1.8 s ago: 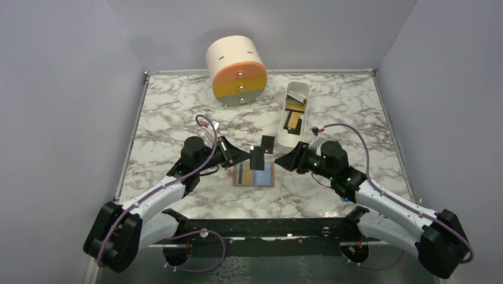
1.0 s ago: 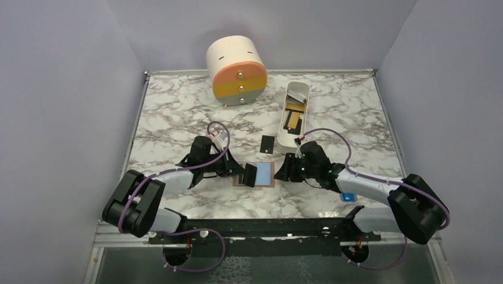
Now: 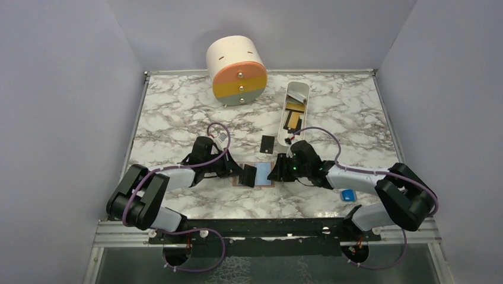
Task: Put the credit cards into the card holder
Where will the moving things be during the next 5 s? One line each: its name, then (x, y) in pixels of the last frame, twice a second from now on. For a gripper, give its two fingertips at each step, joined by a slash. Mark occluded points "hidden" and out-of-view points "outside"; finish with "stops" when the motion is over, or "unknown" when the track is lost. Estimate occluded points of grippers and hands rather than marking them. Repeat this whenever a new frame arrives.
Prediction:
black credit card: (248, 176) (249, 175) (251, 173) (254, 173) (255, 173) (256, 173) (261, 173) stops
robot's left gripper: (244, 171)/(244, 171) (244, 171)/(244, 171) (246, 170)/(246, 170) (249, 167)/(249, 167) (246, 167)/(246, 167) (251, 169)/(251, 169) (255, 171)/(255, 171) (251, 171)/(257, 168) (235, 172)/(243, 168) stops

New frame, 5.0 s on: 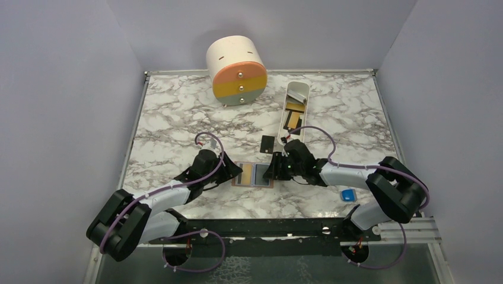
black credit card: (262, 175) (262, 175) (260, 174) (259, 174) (259, 174) (258, 174) (257, 173) (256, 172) (254, 172) stops
robot's left gripper: (233, 174)/(242, 170) (234, 174)/(241, 170) (235, 176)/(236, 175) (242, 175)/(242, 175) stops
robot's right gripper: (264, 176)/(270, 176) (263, 175)/(269, 175) (261, 173)/(268, 174) (261, 173)/(267, 174) (260, 172)/(267, 173) (262, 172)/(268, 172) (259, 172)/(265, 172) (255, 169)/(261, 169) (254, 169)/(259, 169) (252, 170)/(257, 170) (251, 170)/(254, 170)

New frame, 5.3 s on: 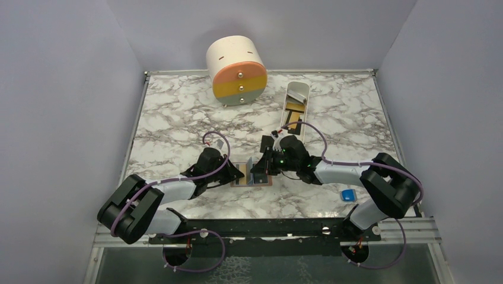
robot's left gripper: (243, 174)/(243, 174) (241, 175)/(243, 174) (239, 172)/(245, 169) (240, 171)/(247, 168) (240, 172)/(245, 169) (232, 171)/(235, 170) (230, 162)/(236, 160) (228, 156)/(243, 153) (225, 154)/(241, 153) (220, 153)/(237, 152) (220, 153)/(237, 152)
robot's right gripper: (251, 171)/(252, 171) (252, 171)/(252, 171) (251, 171)/(252, 171) (249, 172)/(249, 172) (248, 173)/(249, 173) (253, 171)/(255, 171) (261, 156)/(271, 152) (287, 114)/(297, 108) (294, 103)/(301, 96) (295, 100)/(301, 93) (298, 95)/(300, 92)

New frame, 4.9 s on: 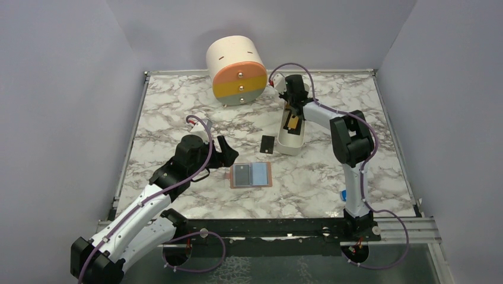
black credit card: hidden hidden hidden hidden (293, 116) (281, 132) (270, 145) (263, 151) (252, 152) (245, 148) (250, 152)
white oblong tray: (294, 117) (294, 117) (294, 117) (294, 117) (294, 117) (294, 117) (294, 117) (294, 117) (294, 116) (296, 112) (297, 106)
robot's left gripper: (220, 153)/(237, 152) (220, 153)/(237, 152) (221, 152)/(238, 152) (224, 156)/(240, 155) (233, 158)/(246, 156) (247, 154)/(255, 148) (255, 145)/(259, 140) (261, 143)/(261, 143) (244, 145)/(244, 145) (243, 144)/(243, 144) (247, 149)/(247, 149)
robot's right gripper: (298, 95)/(300, 92) (298, 95)/(299, 94) (297, 94)/(297, 94) (299, 108)/(300, 107) (300, 113)/(301, 112) (287, 134)/(287, 134) (280, 144)/(280, 144) (273, 149)/(273, 149) (269, 155)/(274, 155) (267, 150)/(274, 150) (269, 149)/(278, 149)

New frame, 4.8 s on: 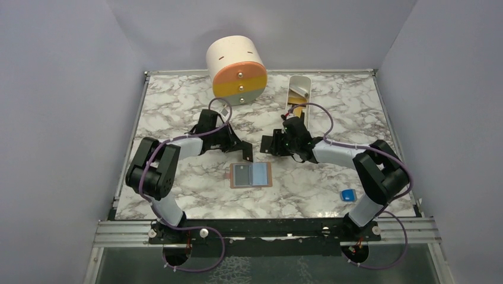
black credit card: (247, 151) (255, 152) (255, 153) (255, 153) (256, 153) (258, 152) (253, 151) stops
robot's right gripper: (270, 150)/(278, 150) (267, 146)/(275, 146) (266, 146)/(274, 146) (265, 148)/(271, 148) (264, 149)/(271, 148) (264, 150)/(270, 150) (264, 150)/(270, 150) (264, 145)/(270, 145) stops

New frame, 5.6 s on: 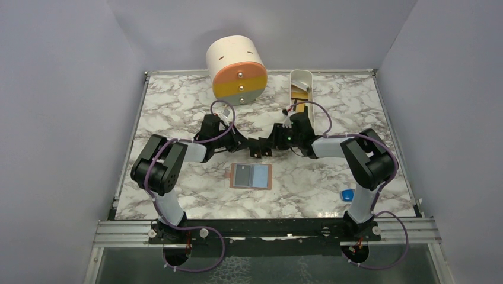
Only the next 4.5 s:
black credit card: (265, 147) (264, 148) (263, 150) (263, 150) (268, 151) (275, 154) (278, 172) (279, 180) stops
black credit card: (255, 148) (257, 149) (259, 151) (262, 153) (263, 152) (260, 155) (246, 161) (242, 174) (243, 179) (244, 180)
robot's left gripper: (253, 143)/(253, 143) (255, 143)/(255, 143) (257, 146)/(257, 146) (260, 147)/(260, 147) (261, 147)/(261, 147) (258, 149)/(258, 149) (247, 155)/(247, 155) (243, 168)/(243, 168) (245, 173)/(245, 173) (246, 174)/(246, 174)
robot's right gripper: (264, 145)/(270, 145) (262, 148)/(269, 149) (261, 149)/(269, 151) (261, 150)/(269, 151) (269, 150)/(271, 151) (278, 153)/(278, 153) (281, 170)/(281, 170) (282, 178)/(282, 178) (281, 179)/(282, 179) (282, 182)/(283, 182)

